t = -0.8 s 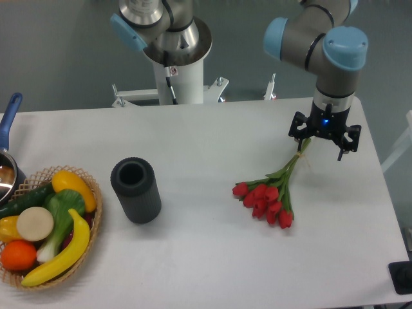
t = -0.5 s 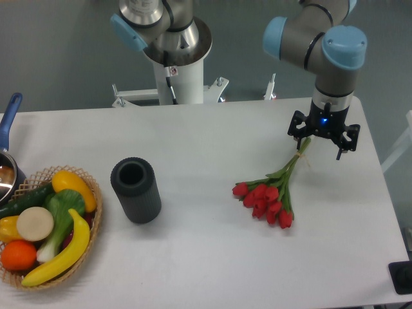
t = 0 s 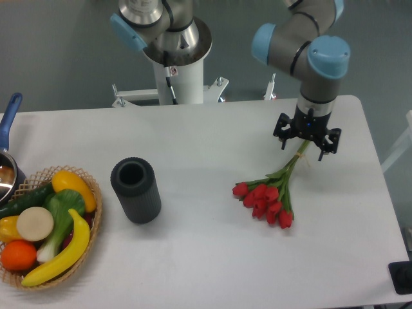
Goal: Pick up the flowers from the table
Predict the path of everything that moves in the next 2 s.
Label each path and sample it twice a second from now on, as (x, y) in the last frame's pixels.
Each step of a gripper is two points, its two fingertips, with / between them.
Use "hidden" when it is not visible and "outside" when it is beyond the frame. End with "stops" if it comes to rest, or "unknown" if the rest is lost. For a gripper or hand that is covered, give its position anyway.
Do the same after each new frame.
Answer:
black robot gripper: (283, 149)/(320, 160) (268, 153)/(301, 168) (274, 160)/(297, 170) (281, 166)/(293, 171) (285, 170)/(291, 172)

